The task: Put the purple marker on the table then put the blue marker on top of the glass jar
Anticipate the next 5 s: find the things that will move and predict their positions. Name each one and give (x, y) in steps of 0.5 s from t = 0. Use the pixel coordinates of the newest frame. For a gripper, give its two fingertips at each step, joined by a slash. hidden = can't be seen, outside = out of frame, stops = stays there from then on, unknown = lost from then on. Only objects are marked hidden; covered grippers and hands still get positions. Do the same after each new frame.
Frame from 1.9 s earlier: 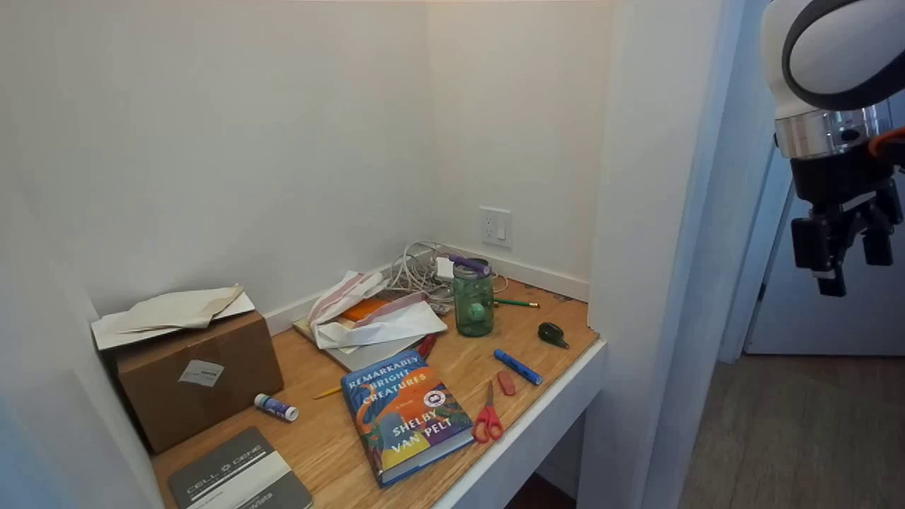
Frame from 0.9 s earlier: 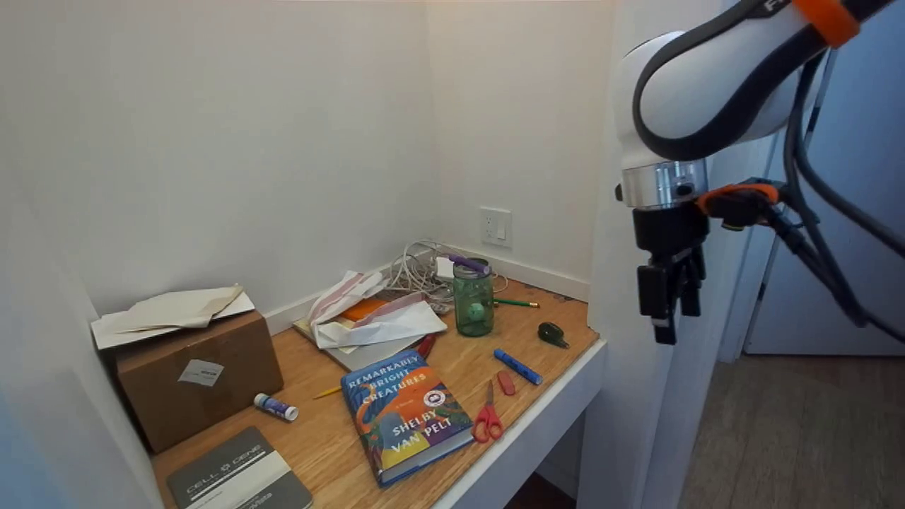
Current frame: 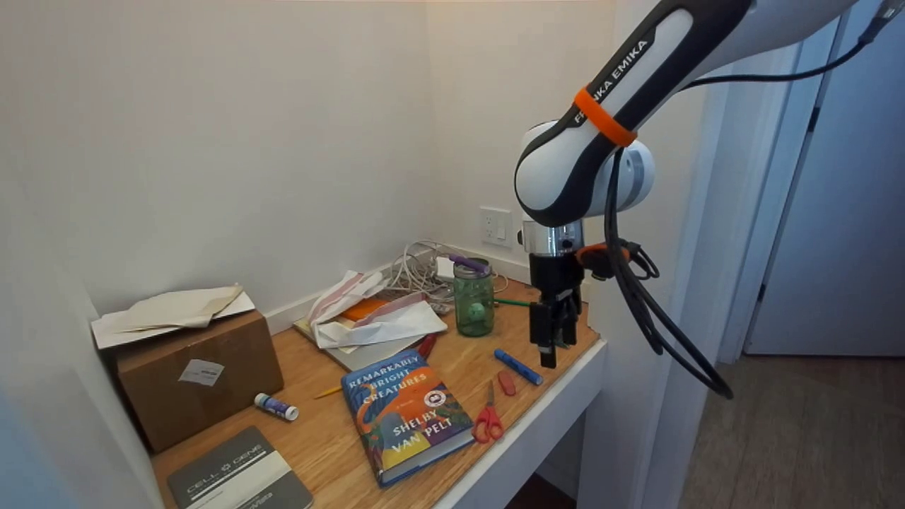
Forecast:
purple marker: (465, 263) (465, 263) (465, 263) (465, 263) (468, 262) (470, 262) (472, 268) (472, 290) (472, 313) (470, 337) (464, 360)
gripper: (569, 344)/(549, 366) (558, 335)/(536, 355) (524, 274)/(497, 289) (499, 248)/(471, 262) (488, 251)/(461, 264) (475, 258)/(462, 264) (470, 260)/(465, 262) (462, 257)/(457, 259) (460, 298)/(453, 300) (471, 334)/(465, 337) (459, 359)/(453, 361)

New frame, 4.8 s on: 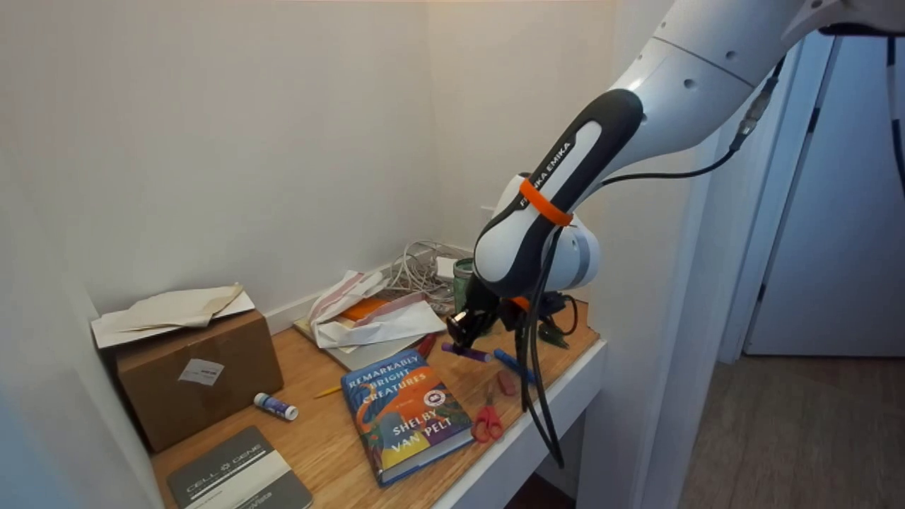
purple marker: (467, 352) (459, 371) stops
blue marker: (518, 366) (518, 366) (518, 366) (518, 366) (518, 366) (518, 366) (518, 367) (518, 360) (514, 337) (504, 308) (495, 278)
gripper: (462, 349)/(457, 352) (456, 367)/(450, 369) (461, 354)/(441, 360) (501, 328)/(470, 342) (521, 337)/(492, 355) (529, 343)/(501, 361) (525, 354)/(504, 367) (518, 359)/(512, 362) (514, 326)/(508, 329) (522, 291)/(516, 294) (501, 276)/(495, 279)

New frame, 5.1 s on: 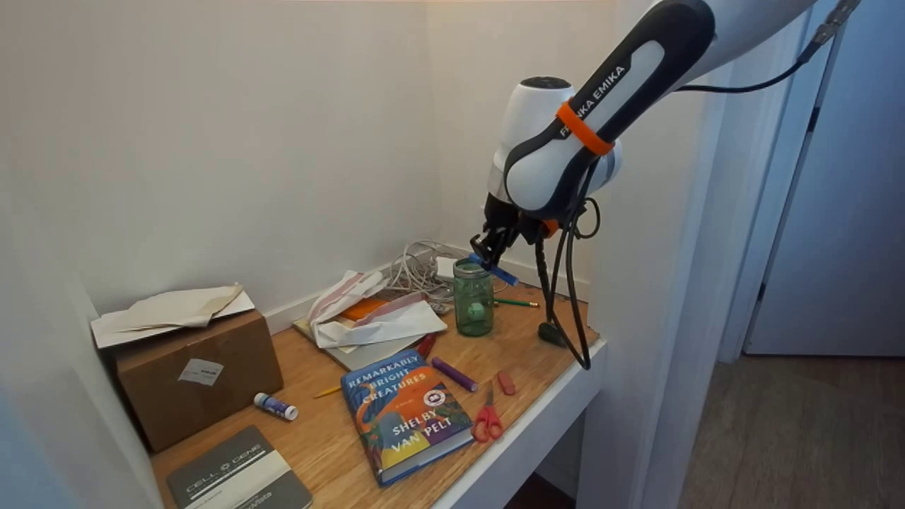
blue marker: (492, 270) (483, 266) (474, 262) (467, 258) (467, 259) (466, 263) stops
gripper: (491, 265)/(486, 269) (472, 252)/(467, 255) (468, 256)/(463, 260) (466, 256)/(461, 260) (465, 256)/(461, 260) (467, 259)/(462, 263) (474, 257)/(459, 270) (478, 251)/(457, 271) (477, 249)/(456, 268) (476, 246)/(455, 265) (473, 240)/(451, 260)

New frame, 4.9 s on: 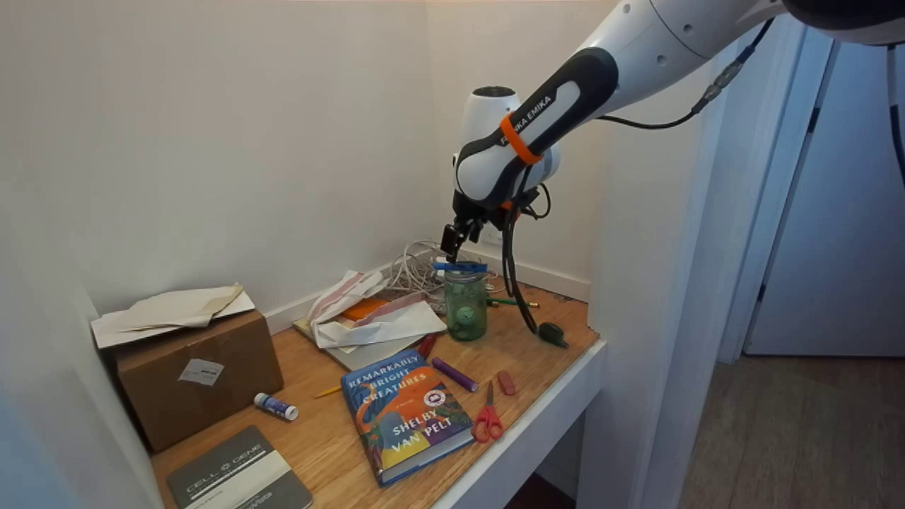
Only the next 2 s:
gripper: (473, 242)/(452, 261) (473, 228)/(452, 247) (485, 216)/(461, 234) (489, 215)/(461, 231) (497, 217)/(469, 232)

